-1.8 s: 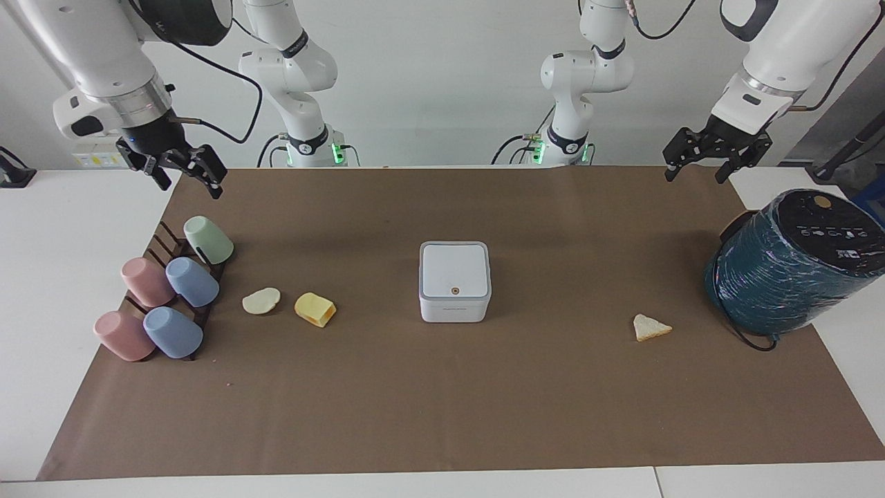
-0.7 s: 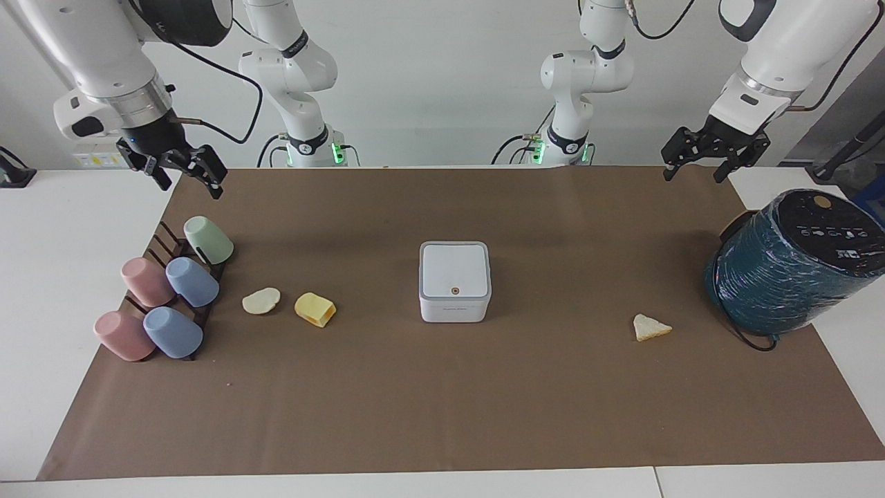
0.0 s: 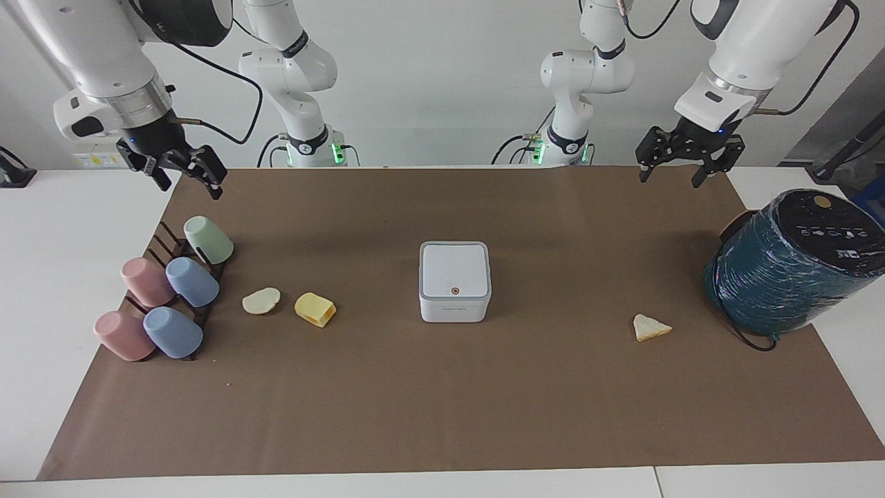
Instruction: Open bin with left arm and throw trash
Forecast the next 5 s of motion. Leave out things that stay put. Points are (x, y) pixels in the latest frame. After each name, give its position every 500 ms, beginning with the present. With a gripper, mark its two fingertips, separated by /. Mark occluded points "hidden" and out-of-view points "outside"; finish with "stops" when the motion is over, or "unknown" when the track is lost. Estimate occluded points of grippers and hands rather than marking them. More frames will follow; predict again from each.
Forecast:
pale oval food slice: (261, 300) (261, 300) (261, 300) (261, 300) (261, 300) (261, 300) (260, 300) (268, 295) (293, 286) (391, 270) (442, 268)
robot's left gripper: (647, 179)/(696, 183) (575, 199)/(623, 204) (492, 246)/(526, 249) (467, 272)/(467, 272) (455, 287)/(456, 287) (454, 286)/(455, 286) (458, 275)/(459, 275) (486, 237)/(486, 237) (535, 252)/(537, 252) (582, 270)/(612, 279) (643, 275)/(677, 294)
robot's right gripper: (169, 188)/(216, 196) (169, 192)/(216, 200) (193, 241)/(237, 247) (227, 289)/(269, 291) (240, 295)/(280, 296) (245, 301)/(283, 302) (246, 303)/(282, 305) (258, 305)/(271, 307) (296, 285)/(303, 286) (397, 270)/(403, 271) (446, 266)/(451, 268)

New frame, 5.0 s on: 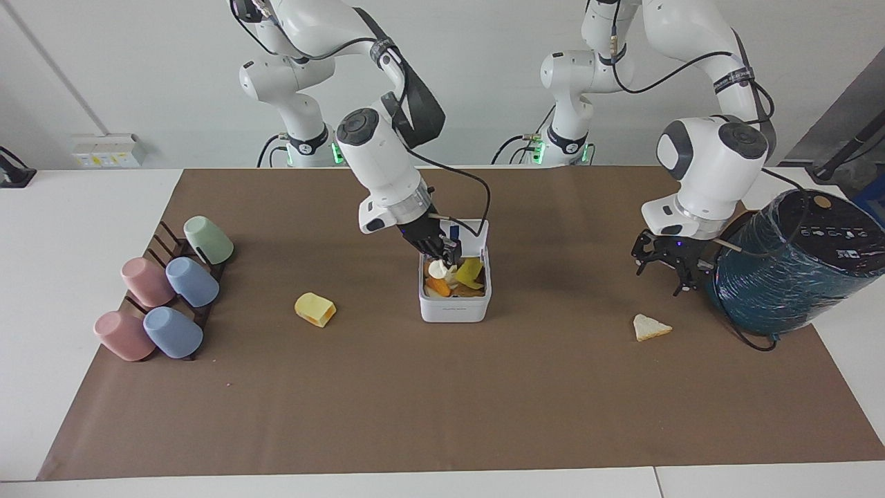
pale oval food slice: (441, 267) (454, 286) stops
yellow food chunk: (315, 310) (315, 310) (315, 310) (315, 310) (315, 310) (315, 311) (306, 301) (298, 285) (299, 268) (330, 263) (405, 270)
pale triangular food wedge: (650, 328) (650, 328) (650, 328) (650, 328) (646, 327) (618, 302) (546, 279) (490, 266) (471, 270) stops
robot's left gripper: (641, 275)/(676, 293) (651, 297)/(677, 321) (659, 319)/(682, 346) (653, 317)/(672, 344) (659, 325)/(663, 331) (632, 299)/(635, 303) (559, 271)/(562, 274) (501, 264)/(503, 267) (475, 252)/(485, 271) (488, 250)/(500, 270) (541, 250)/(572, 280)
robot's right gripper: (445, 266)/(450, 268) (436, 261)/(463, 270) (373, 278)/(413, 286) (278, 311)/(318, 311) (287, 310)/(324, 310) (297, 314)/(321, 314) (306, 310)/(310, 310) (289, 283)/(292, 283) (288, 265)/(292, 265) (323, 262)/(326, 262) (404, 268)/(407, 269)

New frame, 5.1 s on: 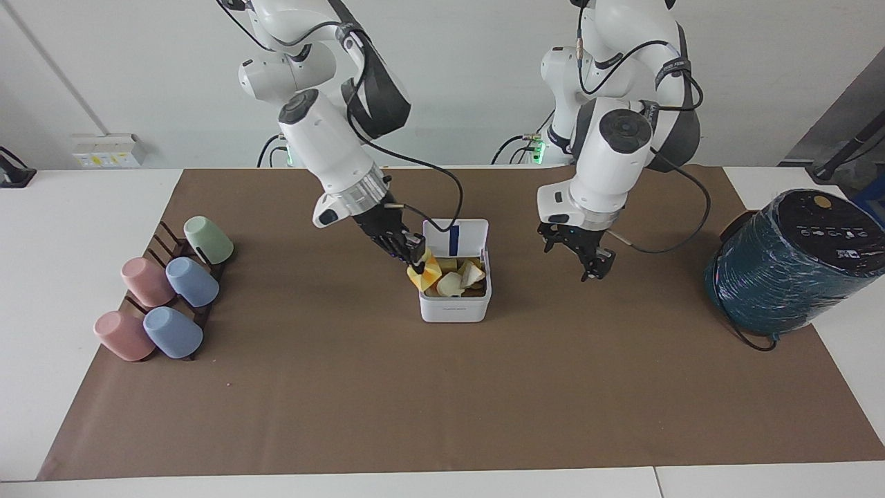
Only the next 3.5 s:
yellow food chunk: (425, 273) (462, 278) stops
robot's left gripper: (551, 252)/(587, 278) (593, 238)/(635, 249) (649, 219)/(694, 223) (684, 198)/(733, 199) (685, 182)/(732, 180) (684, 183)/(731, 180) (691, 179)/(738, 176) (692, 179)/(739, 175)
robot's right gripper: (423, 272)/(425, 273) (455, 276)/(458, 278) (441, 270)/(468, 279) (405, 262)/(440, 270) (282, 254)/(325, 260) (206, 213)/(253, 218) (181, 171)/(227, 177) (181, 170)/(229, 176)

